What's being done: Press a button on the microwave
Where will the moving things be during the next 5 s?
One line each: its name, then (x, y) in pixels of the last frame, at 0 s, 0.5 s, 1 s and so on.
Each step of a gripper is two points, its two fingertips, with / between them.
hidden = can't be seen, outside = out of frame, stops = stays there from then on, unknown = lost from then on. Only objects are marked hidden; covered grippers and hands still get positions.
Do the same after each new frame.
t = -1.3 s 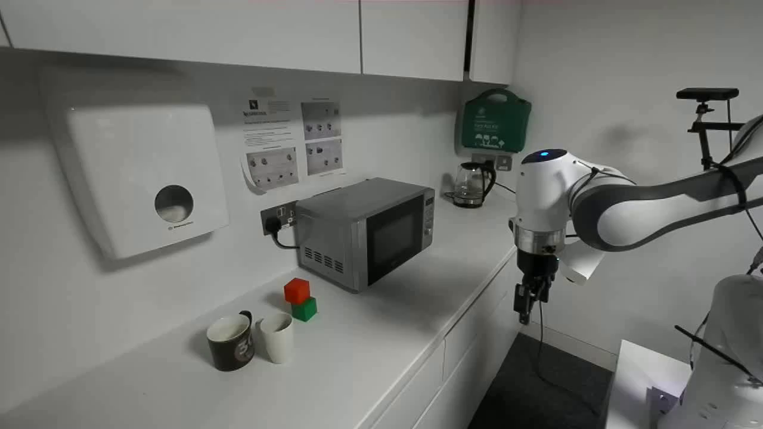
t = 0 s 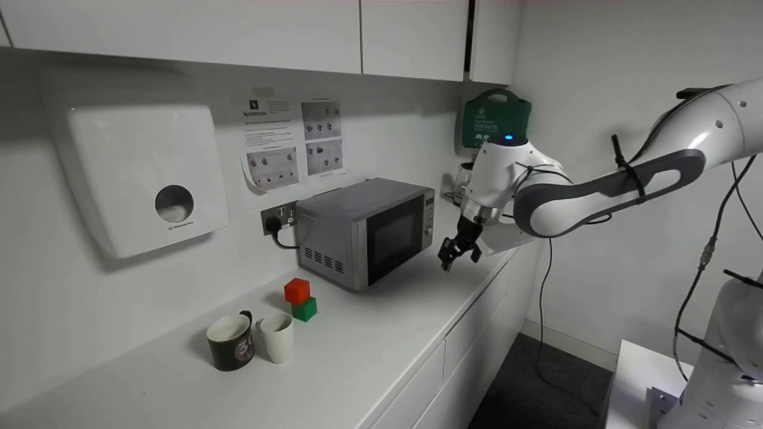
gripper: (472, 260)/(445, 269) (478, 262)/(452, 268) (479, 257)/(452, 259) (481, 249)/(454, 248) (480, 244)/(453, 240) (479, 246)/(452, 241) (469, 245)/(443, 237) (468, 233)/(445, 224) (461, 231)/(439, 221) stops

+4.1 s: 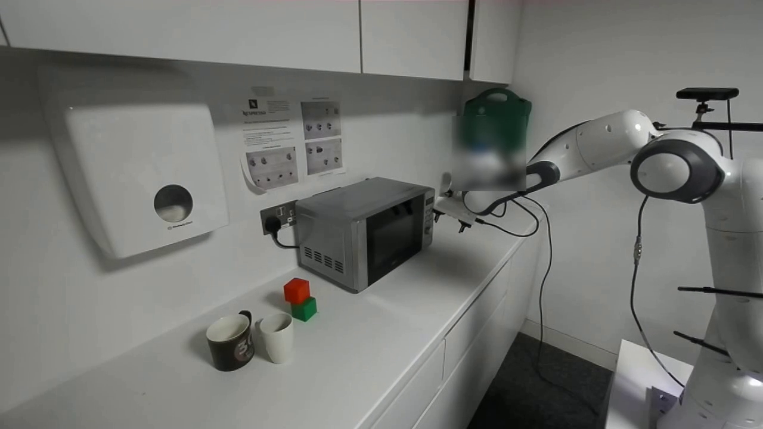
gripper: (459, 231)/(437, 222) (459, 233)/(438, 223) (459, 232)/(439, 222) (456, 231)/(436, 221) (455, 233)/(435, 223) (452, 235)/(433, 224) (451, 236)/(432, 225) (451, 236)/(432, 224) (452, 236)/(432, 226) (471, 239)/(448, 232) (499, 235)/(475, 234)

